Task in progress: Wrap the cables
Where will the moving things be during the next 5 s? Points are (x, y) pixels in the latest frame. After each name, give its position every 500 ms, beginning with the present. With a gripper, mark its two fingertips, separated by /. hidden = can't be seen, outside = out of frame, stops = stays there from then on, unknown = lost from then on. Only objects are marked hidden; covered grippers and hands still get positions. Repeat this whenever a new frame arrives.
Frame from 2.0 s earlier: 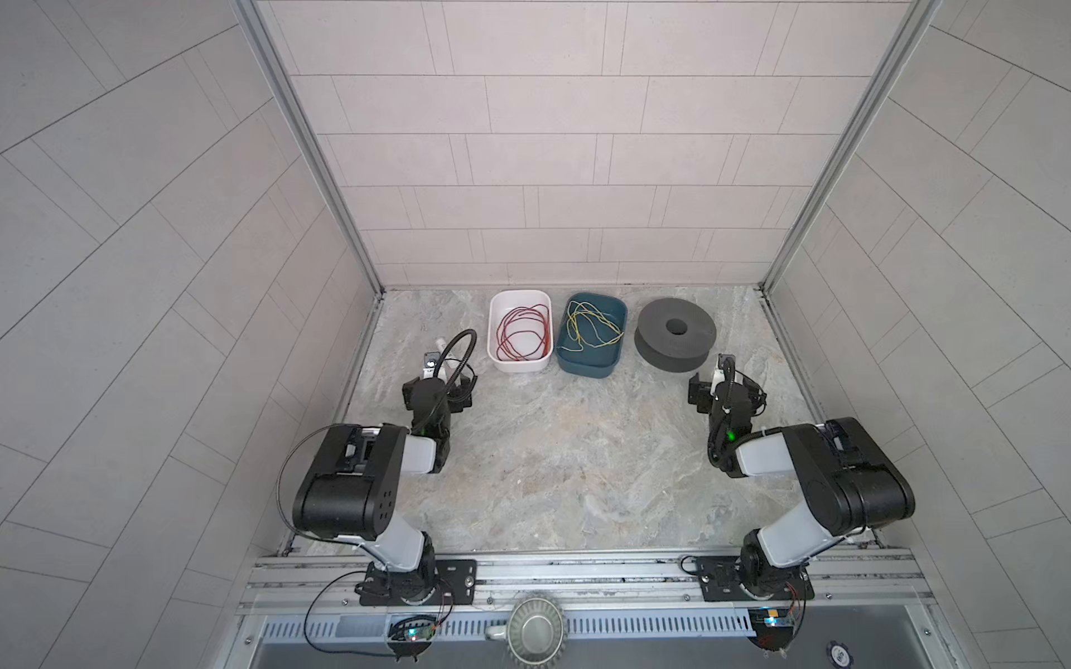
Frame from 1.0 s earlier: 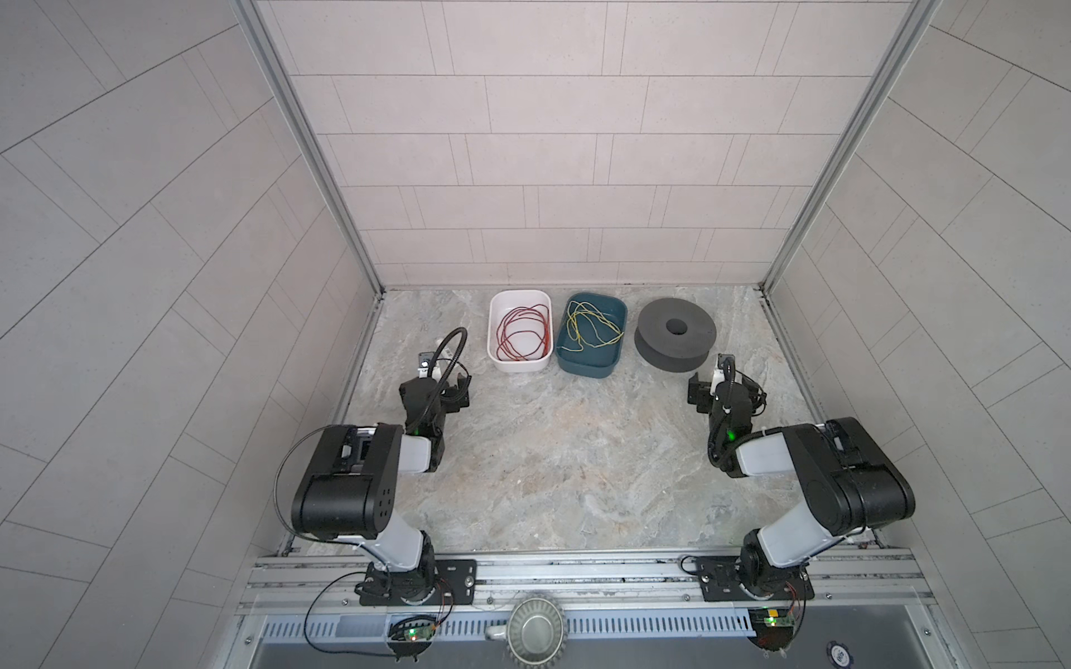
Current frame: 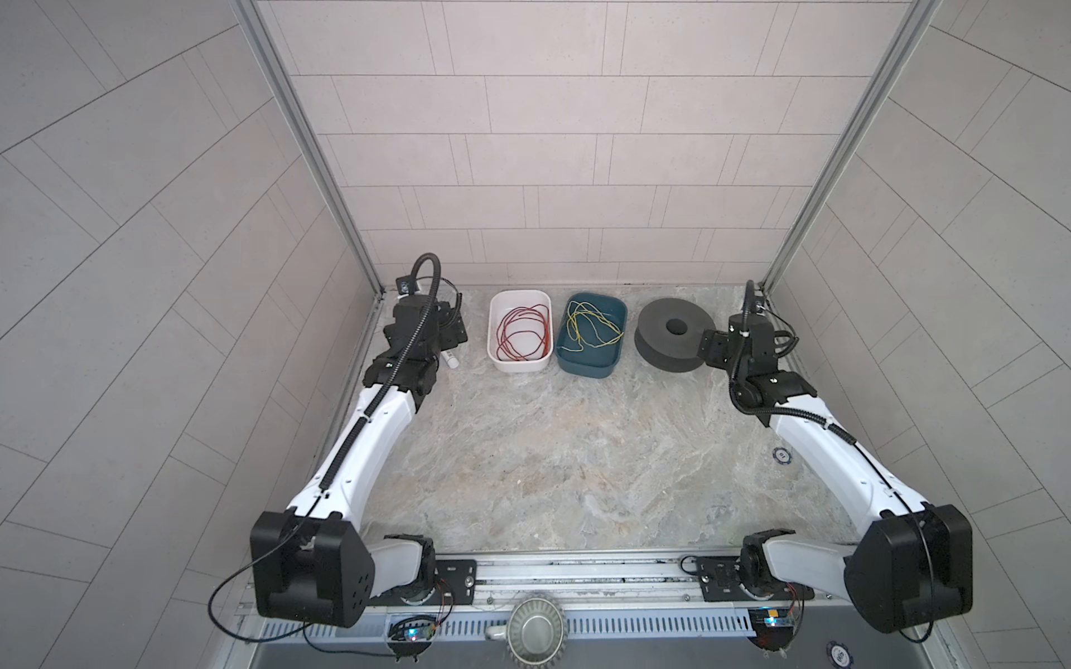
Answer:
yellow cable: (589, 324) (589, 324) (589, 324) (589, 324) (589, 324) (589, 324) (588, 323) (586, 320) (597, 311) (605, 304) (597, 334)
left gripper: (425, 328)/(457, 329) (460, 339)/(476, 355) (477, 355)/(488, 376) (479, 361)/(491, 379) (480, 360)/(492, 378) (480, 360)/(492, 378) (480, 360)/(492, 379) (479, 361)/(492, 379) (488, 356)/(500, 369) (500, 349)/(513, 358) (507, 348)/(520, 355)
right gripper: (703, 346)/(725, 338) (645, 347)/(659, 329) (609, 345)/(619, 323) (592, 341)/(603, 321) (588, 337)/(599, 320) (593, 332)/(600, 322) (595, 328)/(598, 323) (597, 325)/(600, 320) (605, 314)/(607, 309) (615, 310)/(617, 305) (616, 341)/(618, 336)

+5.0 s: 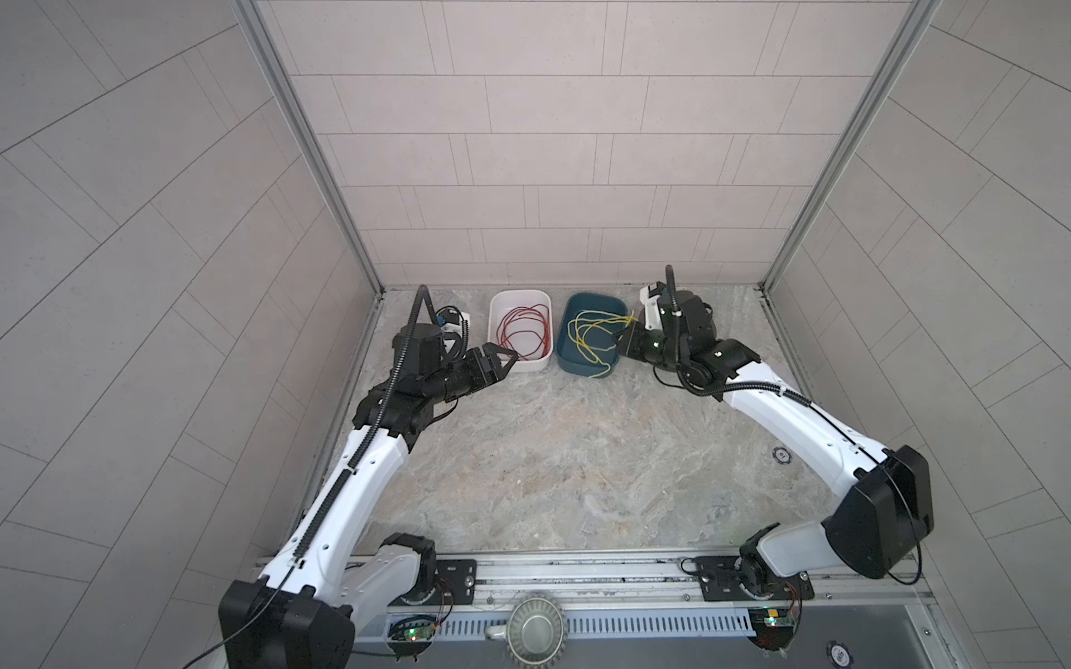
yellow cable: (597, 334) (574, 364) (550, 393) (544, 402) (547, 395) (543, 381) (541, 352) (553, 332) (561, 331) (560, 337) (552, 345)
left gripper: (507, 348)/(520, 355) (512, 364)/(521, 371) (517, 380)/(522, 387) (520, 387)/(522, 392) (518, 389)/(519, 393) (505, 371)/(507, 375) (484, 336)/(485, 340) (458, 314)/(460, 317) (444, 309)/(445, 313) (448, 313)/(450, 316) (469, 321)/(471, 325)
right gripper: (616, 341)/(618, 336) (597, 369)/(598, 365) (577, 397)/(579, 394) (572, 404)/(574, 401) (572, 402)/(574, 399) (588, 400)/(590, 397) (624, 398)/(626, 395) (698, 395)/(700, 392) (738, 399)/(740, 395) (732, 395)/(734, 385) (697, 384)/(700, 364)

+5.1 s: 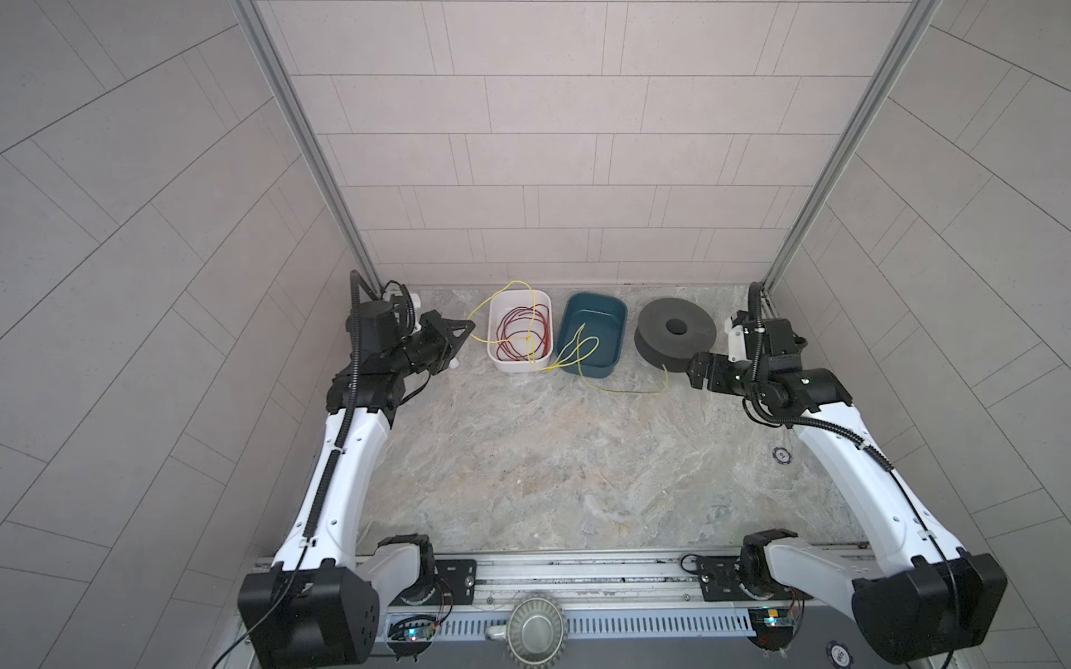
yellow cable: (551, 346) (566, 358) (562, 356) (566, 358) (571, 366) (577, 375) (582, 383) stops
left gripper: (474, 323)/(475, 326) (494, 326)/(495, 329) (500, 333)/(502, 336) (502, 333)/(504, 336) (516, 332)/(518, 336) (530, 332)/(532, 335) (544, 331)/(546, 334) (547, 334)/(549, 338) (551, 338)/(552, 341) (552, 345)/(554, 348) (551, 348)/(552, 351)
right gripper: (690, 381)/(693, 360) (634, 406)/(604, 376) (566, 403)/(535, 383) (544, 383)/(517, 363) (544, 367)/(523, 349) (545, 352)/(528, 335) (546, 336)/(534, 321) (546, 335)/(535, 320) (546, 334)/(535, 319) (542, 338)/(530, 324) (546, 343)/(530, 328)

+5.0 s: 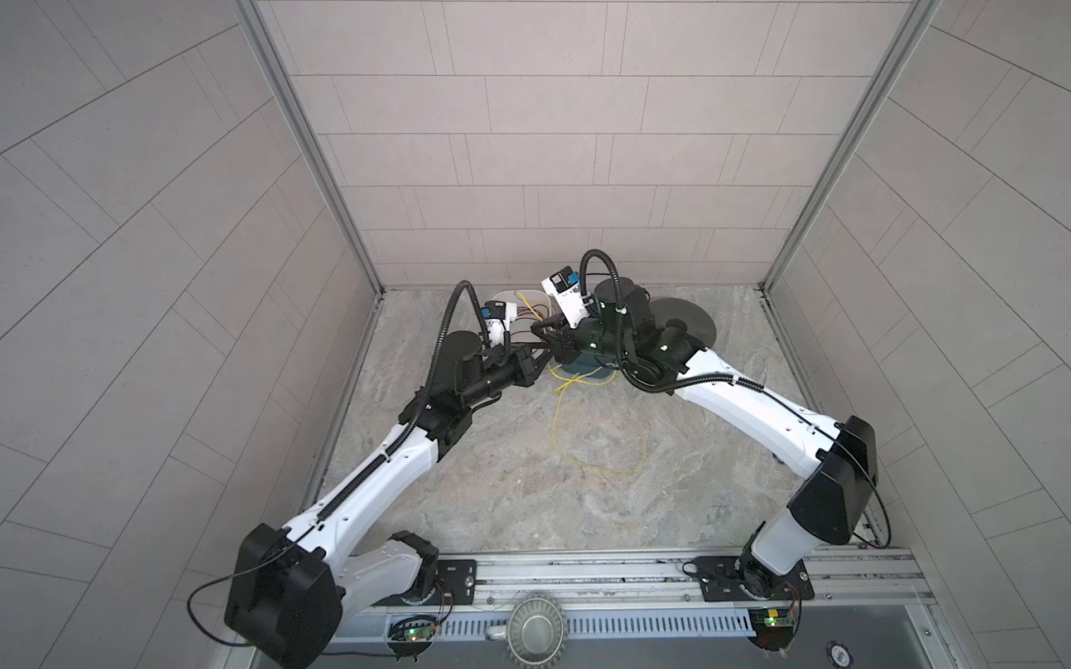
yellow cable: (581, 386) (572, 373) (562, 359) (561, 351) (561, 344) (576, 325) (613, 309) (632, 313) (625, 321) (624, 341) (627, 355)
left gripper: (551, 348)/(552, 351) (543, 335)/(545, 338) (535, 322)/(537, 325) (532, 319)/(534, 323) (529, 319)/(531, 323) (523, 326)/(525, 330) (496, 339)/(497, 342) (451, 332)/(452, 336) (431, 332)/(433, 335) (467, 320)/(469, 323) (500, 303)/(502, 306)
right gripper: (546, 343)/(530, 328) (574, 373)/(556, 351) (603, 404)/(582, 373) (584, 389)/(568, 366) (555, 360)/(548, 350) (615, 343)/(615, 337) (678, 327)/(678, 322) (720, 332)/(720, 327) (733, 342)/(733, 337) (714, 365)/(711, 357) (693, 400)/(680, 378)

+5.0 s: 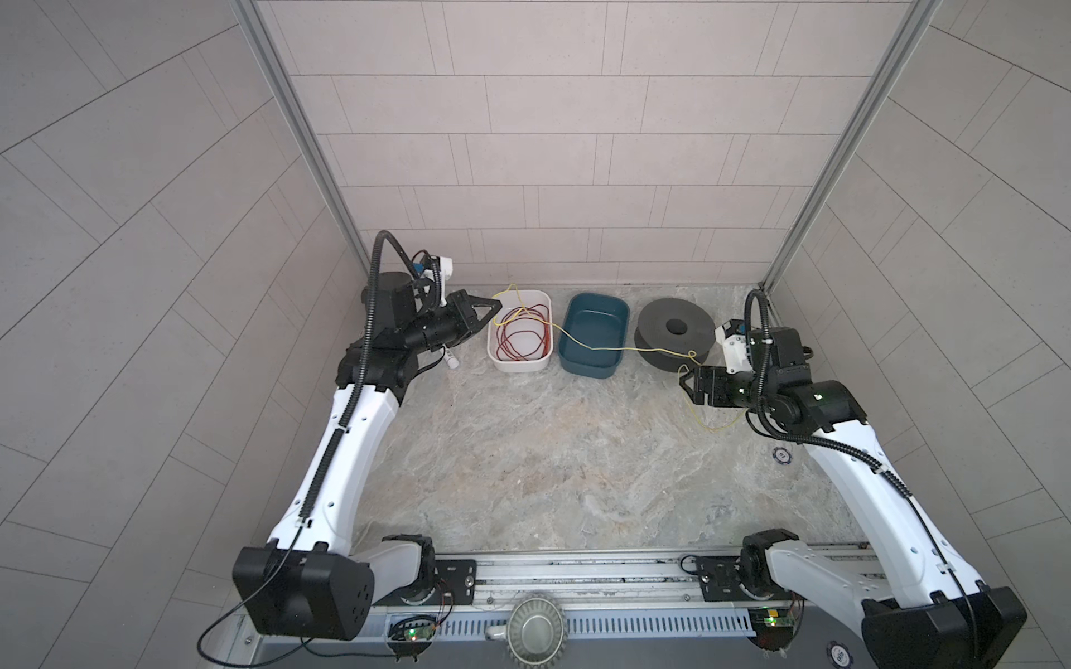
yellow cable: (627, 355) (628, 396) (629, 395) (629, 406) (632, 403) (630, 405) (632, 404) (631, 410) (628, 422) (626, 432) (625, 441)
dark grey spool: (674, 334) (674, 334) (674, 334) (674, 334) (674, 334) (674, 332) (690, 325) (683, 342) (652, 371) (628, 378) (605, 381)
left gripper: (500, 303)/(502, 306) (495, 317)/(497, 320) (495, 319)/(497, 323) (495, 323)/(497, 326) (497, 324)/(498, 328) (497, 324)/(499, 328) (497, 326)/(499, 329) (497, 331)/(499, 334) (497, 338)/(499, 341) (492, 351)/(493, 354) (485, 365)/(487, 368)
right gripper: (693, 400)/(679, 378) (701, 381)/(687, 356) (718, 348)/(710, 328) (715, 351)/(704, 335) (704, 354)/(694, 339) (701, 343)/(691, 328) (711, 328)/(703, 314) (691, 342)/(683, 331) (645, 371)/(637, 363) (613, 378)/(605, 372) (585, 381)/(576, 376)

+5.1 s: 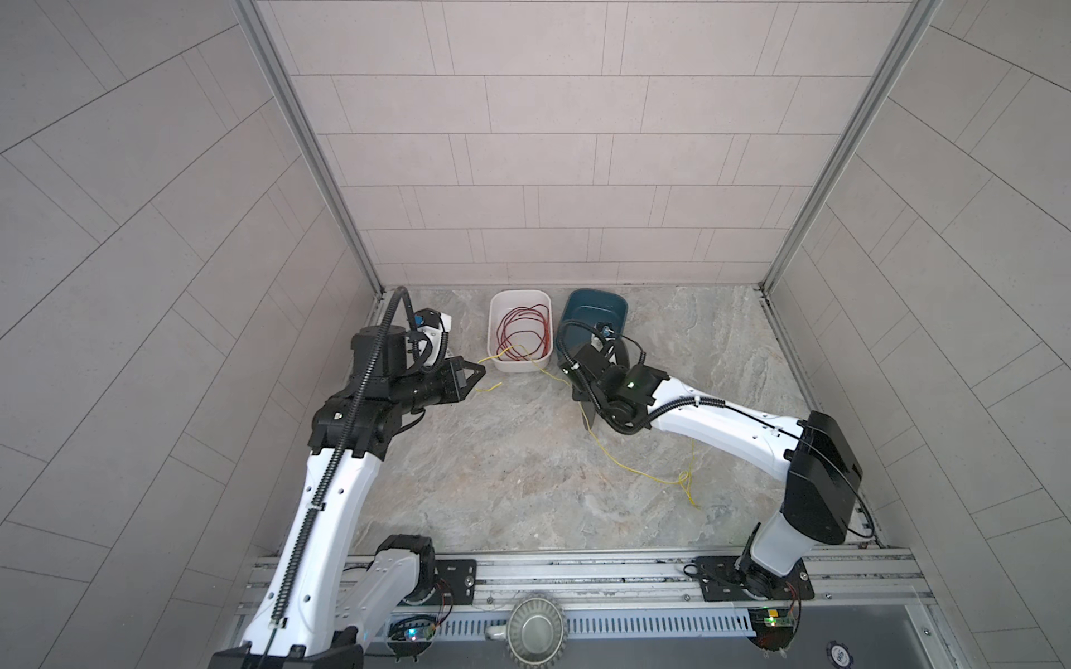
right gripper: (579, 381)/(571, 376) (567, 375)/(559, 370) (567, 375)/(557, 370) (572, 373)/(561, 367) (578, 374)/(561, 357) (585, 385)/(568, 367) (593, 397)/(576, 382) (596, 398)/(577, 382) (608, 393)/(588, 376) (633, 387)/(616, 368) (636, 390)/(624, 373)

